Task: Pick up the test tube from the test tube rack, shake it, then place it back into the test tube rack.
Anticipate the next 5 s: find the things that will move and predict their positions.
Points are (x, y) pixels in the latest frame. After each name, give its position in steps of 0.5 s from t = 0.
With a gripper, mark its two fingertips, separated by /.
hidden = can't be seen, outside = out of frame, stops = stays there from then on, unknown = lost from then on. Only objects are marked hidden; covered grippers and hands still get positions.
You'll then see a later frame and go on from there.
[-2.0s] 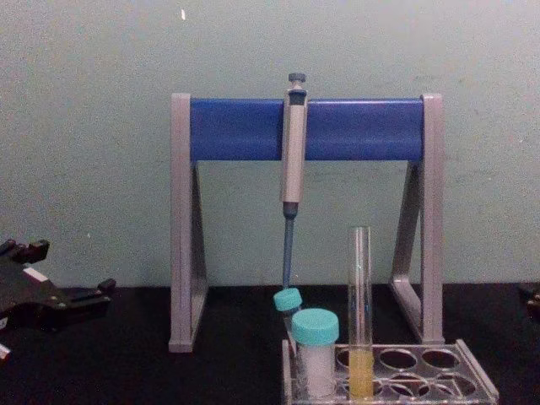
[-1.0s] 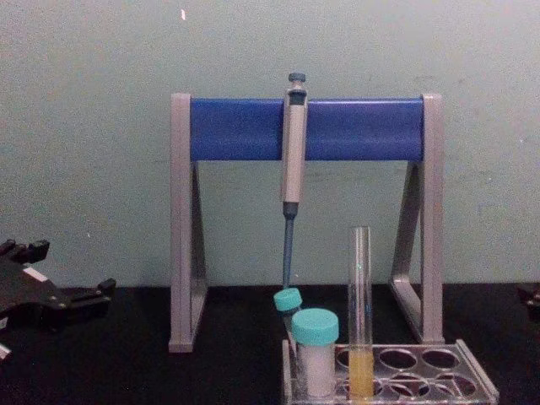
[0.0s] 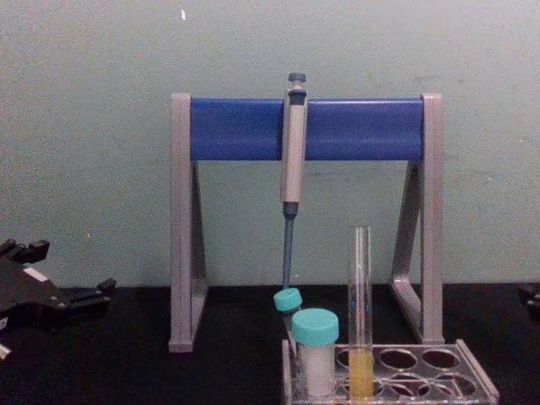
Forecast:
robot's right gripper: (525, 290)/outside (525, 290)/outside (531, 296)/outside (503, 308)/outside (430, 305)/(482, 279) (373, 309)/(418, 285) (339, 289)/(382, 272) (326, 289)/(369, 272) (329, 296)/(372, 279) (329, 299)/(372, 281) (333, 296)/(366, 282)

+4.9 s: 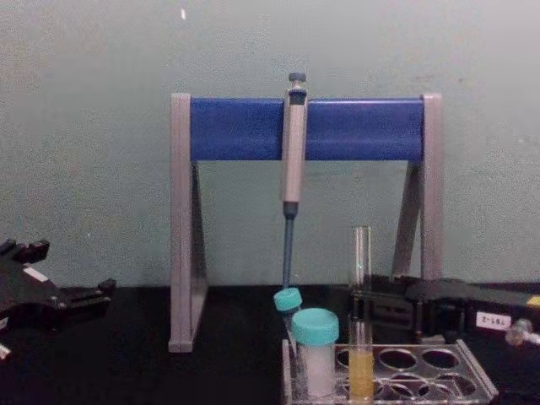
glass test tube with yellow liquid: (360, 330) (362, 330) (367, 327) (365, 322) (364, 310) (371, 268) (379, 208) (386, 198) (400, 212) (405, 217) (385, 190)
robot's right gripper: (331, 297)/(368, 282) (343, 292)/(360, 285) (348, 291)/(358, 287) (343, 287)/(354, 281) (337, 274)/(348, 266) (348, 224)/(360, 217) (361, 161)/(373, 156) (371, 154)/(382, 150) (422, 168)/(434, 163) (377, 174)/(389, 169) (368, 148)/(379, 144)

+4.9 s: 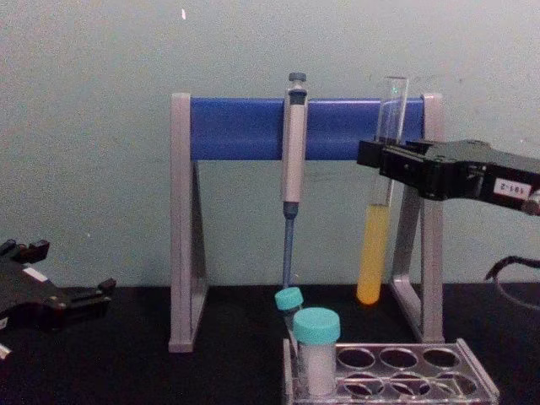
glass test tube with yellow liquid: (381, 191) (403, 189) (428, 203) (405, 202) (391, 187) (407, 186) (425, 205) (437, 215) (424, 193) (410, 171) (408, 169)
robot's right gripper: (364, 148)/(376, 144) (379, 148)/(391, 144) (422, 158)/(434, 153) (381, 166)/(393, 161) (374, 138)/(386, 135) (390, 136)/(402, 133) (432, 157)/(445, 151) (407, 171)/(418, 166) (378, 125)/(390, 122) (392, 124)/(405, 120) (394, 127)/(407, 123)

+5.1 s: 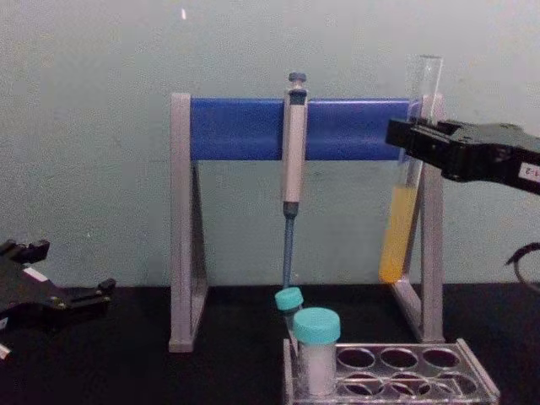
glass test tube with yellow liquid: (408, 170) (403, 184) (386, 220) (377, 243) (371, 258) (371, 274) (368, 293) (364, 310) (363, 321) (361, 328) (359, 329)
robot's right gripper: (393, 128)/(406, 124) (387, 140)/(399, 137) (367, 175)/(379, 170) (358, 195)/(369, 191) (351, 209)/(362, 204) (350, 226)/(362, 220) (347, 247)/(358, 241) (342, 268)/(354, 262) (341, 285)/(353, 278) (338, 292)/(350, 286) (338, 294)/(349, 288)

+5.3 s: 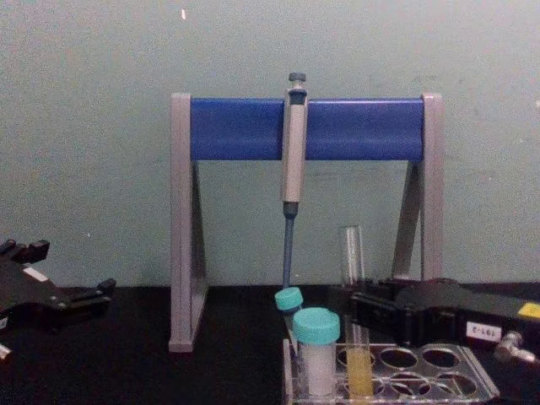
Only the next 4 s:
robot's right gripper: (335, 295)/(351, 286) (322, 300)/(359, 280) (319, 303)/(365, 278) (331, 229)/(379, 205) (412, 166)/(476, 142) (470, 253)/outside (483, 326)/outside (484, 347)/outside (483, 345)/outside

